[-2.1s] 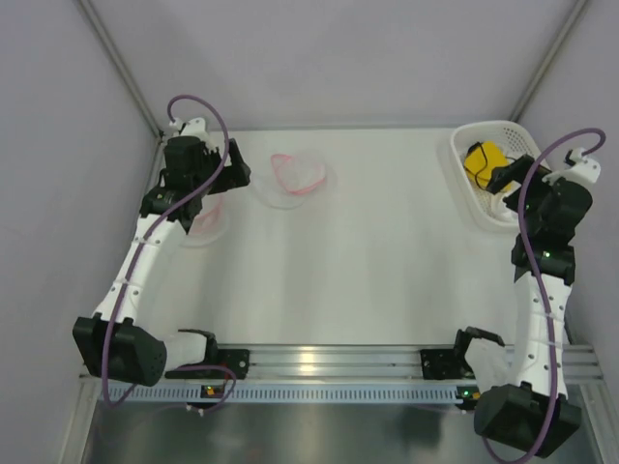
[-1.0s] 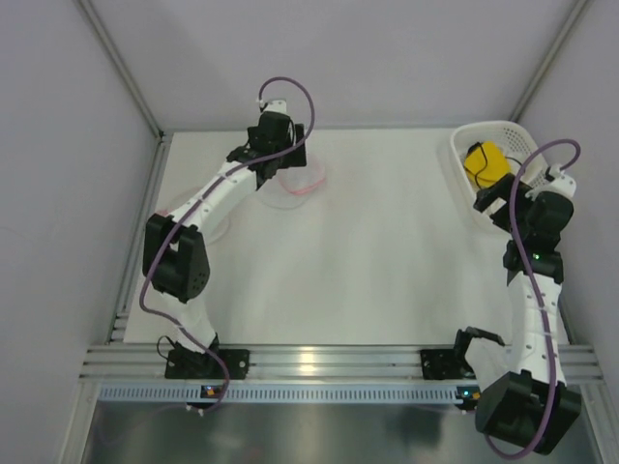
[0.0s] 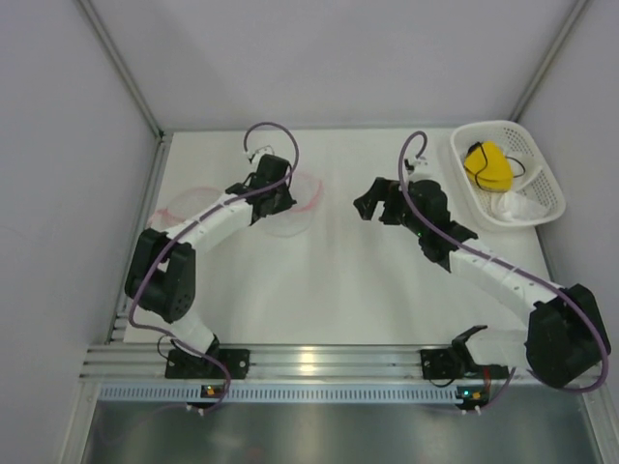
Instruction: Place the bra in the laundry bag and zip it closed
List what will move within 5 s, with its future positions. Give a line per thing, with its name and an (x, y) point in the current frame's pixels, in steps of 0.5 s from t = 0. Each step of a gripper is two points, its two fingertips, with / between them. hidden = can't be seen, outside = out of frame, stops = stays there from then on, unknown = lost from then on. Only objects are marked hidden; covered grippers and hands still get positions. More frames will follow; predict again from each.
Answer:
pink-trimmed mesh laundry bag: (292, 205) (315, 238) (323, 244) (322, 245) (319, 244) (323, 242) (335, 232) (340, 225) stops
robot's left gripper: (288, 203)/(288, 203) (311, 246)/(311, 246) (305, 252)/(305, 252) (305, 255)/(305, 255) (299, 262)/(299, 262) (294, 264)/(294, 264) (292, 260)/(292, 260) (303, 220)/(303, 220) (286, 212)/(310, 210) (267, 208)/(293, 205) (265, 212)/(292, 209)
robot's right gripper: (355, 201)/(383, 203) (335, 215)/(360, 216) (334, 236)/(359, 239) (339, 254)/(357, 258) (342, 245)/(342, 245) (360, 202)/(360, 202) (379, 167)/(391, 184) (483, 157)/(503, 177) (502, 172)/(516, 191) (505, 169)/(516, 184) (500, 180)/(508, 190)

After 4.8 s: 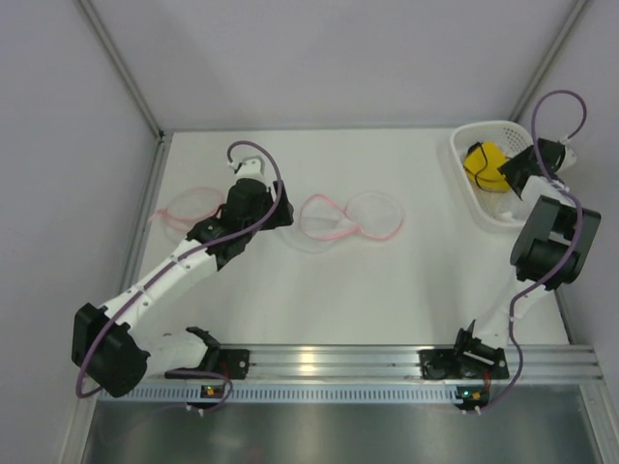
yellow bra with black straps: (488, 166) (489, 166) (495, 150) (500, 126) (457, 125) (440, 140) (434, 158) (436, 152) (437, 151) (436, 154) (436, 156)
robot's left gripper: (265, 212)/(292, 209) (265, 212)/(291, 208) (273, 196)/(300, 194) (306, 171)/(332, 174) (374, 158)/(398, 171) (395, 144)/(421, 157) (406, 148)/(419, 155) (394, 163)/(411, 181) (408, 154)/(421, 167) (412, 151)/(420, 157) (421, 156)/(435, 171)
robot's right gripper: (504, 171)/(515, 185) (503, 184)/(503, 184) (545, 126)/(545, 126) (530, 111)/(530, 111) (486, 111)/(486, 111) (462, 130)/(462, 130) stops

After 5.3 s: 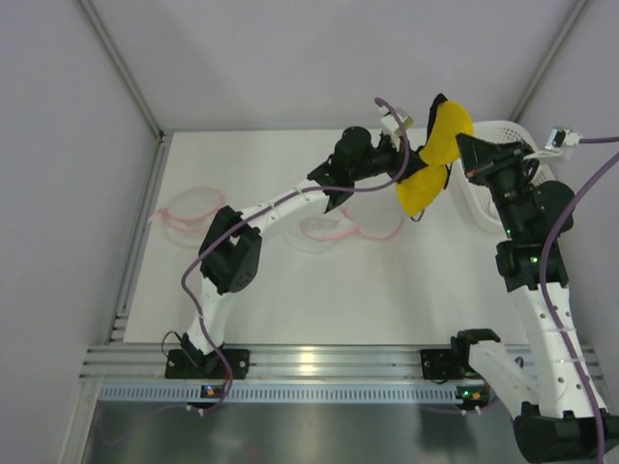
yellow bra with black straps: (435, 158) (401, 150) (371, 149) (346, 159) (331, 159) (328, 158) (326, 154) (350, 157) (376, 162) (377, 171) (369, 171)
robot's left gripper: (428, 160)/(429, 161) (400, 125)/(400, 125) (365, 109)/(365, 109) (338, 129)/(338, 129) (314, 129)/(314, 129) (310, 135)/(310, 135) (313, 136)/(313, 136) (286, 144)/(323, 135) (231, 155)/(269, 148) (286, 202)/(311, 203) (299, 212)/(301, 212)
robot's right gripper: (461, 134)/(461, 134) (447, 164)/(462, 175) (429, 176)/(450, 183) (394, 171)/(412, 169) (344, 191)/(363, 175) (319, 191)/(341, 165) (318, 176)/(329, 162) (327, 162)/(327, 162) (374, 167)/(375, 167) (379, 183)/(379, 183) (372, 174)/(372, 174)

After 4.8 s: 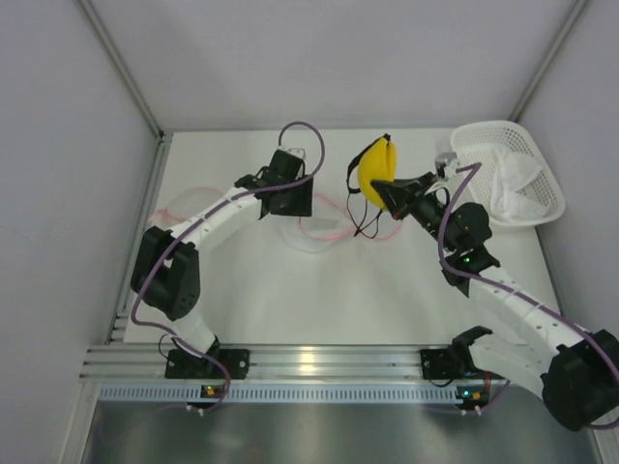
pink-trimmed mesh laundry bag: (340, 221) (337, 221) (334, 222) (332, 224) (322, 225) (308, 223) (298, 219) (295, 215) (295, 213) (295, 212) (299, 207)
yellow bra with black straps: (375, 173) (363, 168) (348, 170) (335, 189) (316, 209) (298, 215) (291, 215) stops
robot's left gripper: (291, 211)/(311, 212) (303, 206)/(303, 206) (310, 203)/(310, 203) (302, 206)/(302, 206) (295, 203)/(295, 203) (290, 203)/(290, 203) (289, 205)/(289, 205) (277, 212)/(277, 212) stops
robot's right gripper: (375, 179)/(375, 179) (357, 173)/(357, 173) (344, 172)/(344, 172) (334, 196)/(334, 196) (312, 222)/(312, 222) (292, 216)/(292, 216) (281, 220)/(281, 220) (281, 234)/(297, 225) (315, 194)/(339, 191) (332, 204)/(351, 204) (340, 197)/(340, 197)

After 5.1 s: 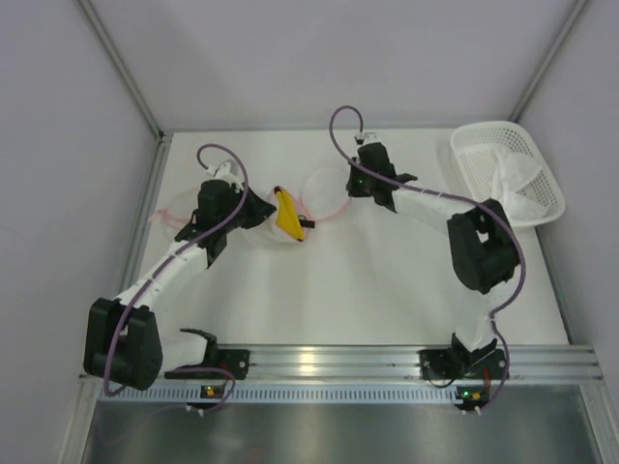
pink-trimmed mesh laundry bag: (300, 206) (336, 178) (347, 205) (356, 211) (352, 217) (345, 231) (338, 239) (336, 238) (336, 238) (337, 237) (344, 230)
yellow bra with black straps: (289, 215) (320, 197) (329, 223) (350, 222) (348, 228) (343, 239) hidden (336, 238) (336, 238) (337, 237) (344, 232)
robot's left gripper: (275, 208)/(275, 208) (289, 198)/(289, 198) (312, 219)/(312, 219) (328, 216)/(328, 216) (328, 222)/(328, 222) (331, 226)/(331, 226) (319, 231)/(319, 231) (318, 237)/(318, 237) (319, 237)/(319, 237) (318, 238)/(318, 238) (277, 223)/(304, 221)
robot's right gripper: (349, 185)/(349, 185) (393, 123)/(393, 123) (386, 182)/(386, 182) (394, 168)/(394, 168) (385, 189)/(385, 189) (347, 219)/(347, 219) (316, 236)/(343, 210) (354, 219)/(374, 219) (347, 217)/(358, 219) (353, 217)/(353, 217) (360, 184)/(360, 184)

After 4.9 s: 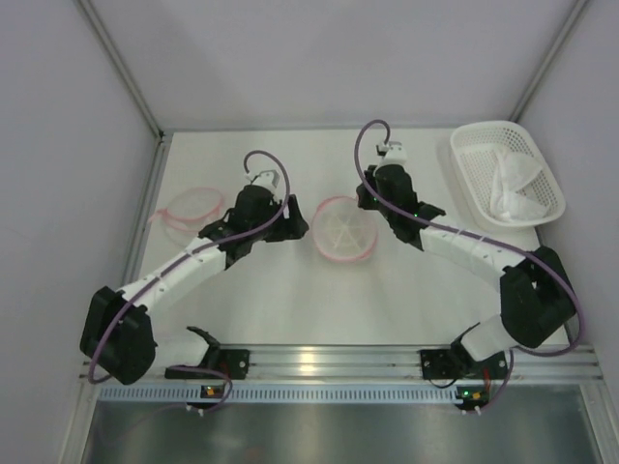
robot's left gripper: (281, 229)/(307, 227) (304, 194)/(329, 203) (333, 186)/(353, 203) (351, 188)/(364, 201) (362, 194)/(362, 194) (358, 200)/(358, 200) (354, 193)/(354, 193) (353, 196)/(353, 196) (353, 199)/(353, 199) stops
robot's right gripper: (359, 188)/(359, 188) (359, 186)/(359, 186) (356, 187)/(356, 187) (355, 186)/(355, 186) (357, 184)/(357, 184) (380, 186)/(402, 191) (369, 228)/(384, 232) (377, 216)/(392, 222) (368, 209)/(381, 225) (361, 212)/(367, 222) (363, 213)/(363, 213)

